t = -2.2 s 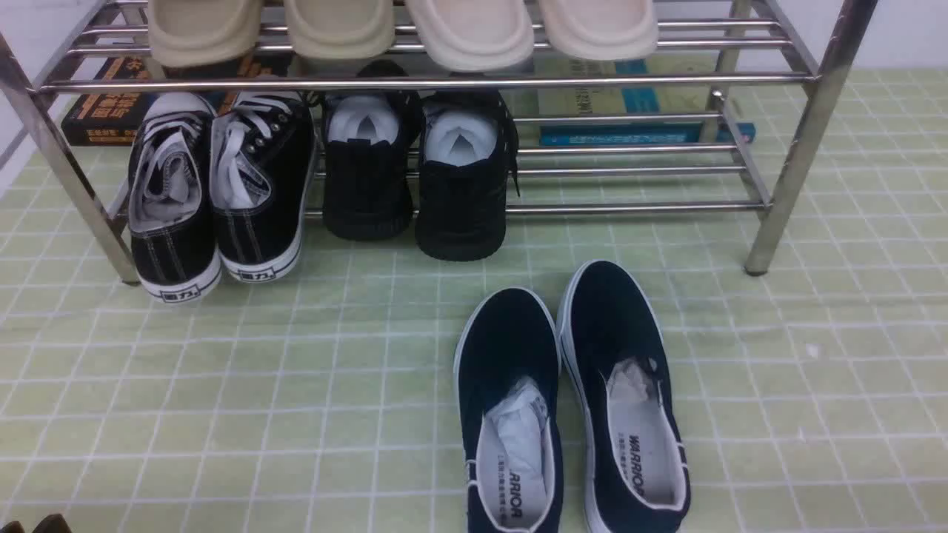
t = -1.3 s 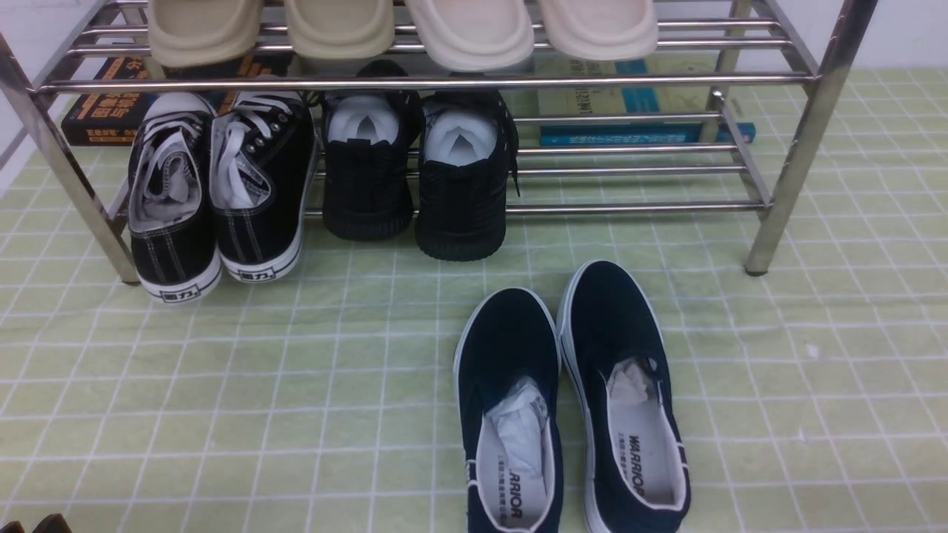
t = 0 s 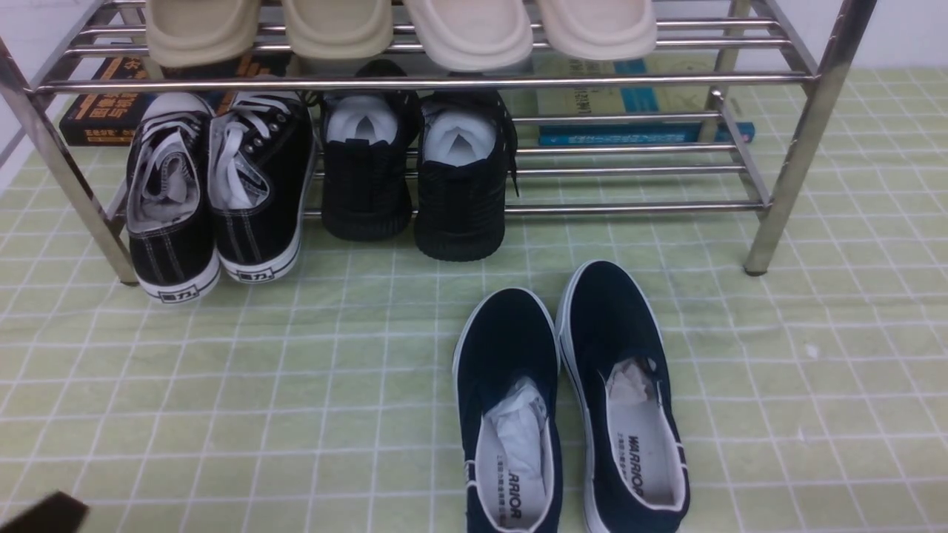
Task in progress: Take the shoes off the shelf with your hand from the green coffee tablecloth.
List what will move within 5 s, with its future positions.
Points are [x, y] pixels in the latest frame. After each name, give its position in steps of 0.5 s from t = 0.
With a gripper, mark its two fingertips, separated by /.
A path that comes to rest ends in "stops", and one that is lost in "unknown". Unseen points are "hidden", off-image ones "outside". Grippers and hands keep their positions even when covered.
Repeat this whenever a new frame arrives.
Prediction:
black canvas sneaker with white laces: [175, 197] [175, 197] [175, 197] [175, 197] [175, 199] [139, 228] [98, 341] [107, 395] [127, 404] [141, 420] [142, 419]
robot's left gripper: [48, 532]/[56, 518] outside [67, 282]/[131, 261] [93, 211]/[152, 189] [122, 224]/[177, 213] [123, 236]/[125, 236] outside [50, 428]/[52, 427] [49, 428]/[52, 426] [39, 465]/[93, 443] outside

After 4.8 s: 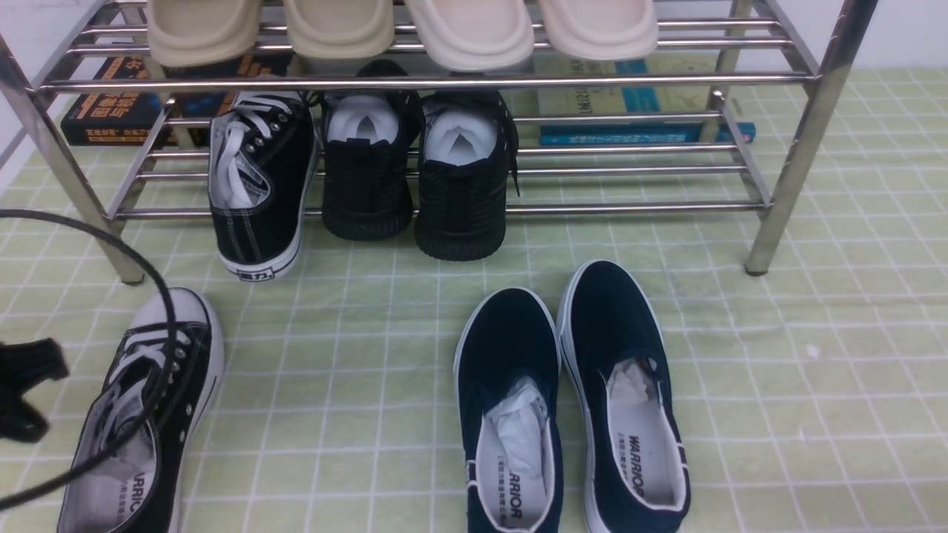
black canvas sneaker with white laces: [262, 181] [262, 181] [262, 181] [262, 181] [262, 183] [270, 239] [279, 309] [289, 379] [281, 403] stops
robot's left gripper: outside/[13, 411] outside [100, 289]/[139, 275] [170, 213]/[218, 193] [218, 216]/[245, 199] [212, 238]/[213, 237] [244, 404]/[246, 404] [235, 402]/[237, 401] [234, 434]/[237, 433] [222, 452]/[264, 444] [59, 370]/[82, 370]

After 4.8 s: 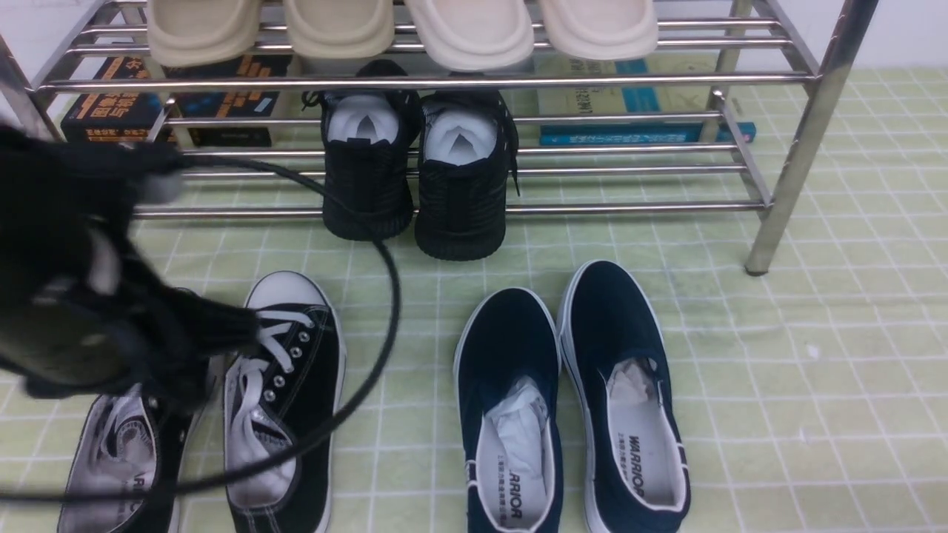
robot's left gripper: [148, 379]/[205, 377] outside outside outside [86, 515]/[89, 515] outside outside stops

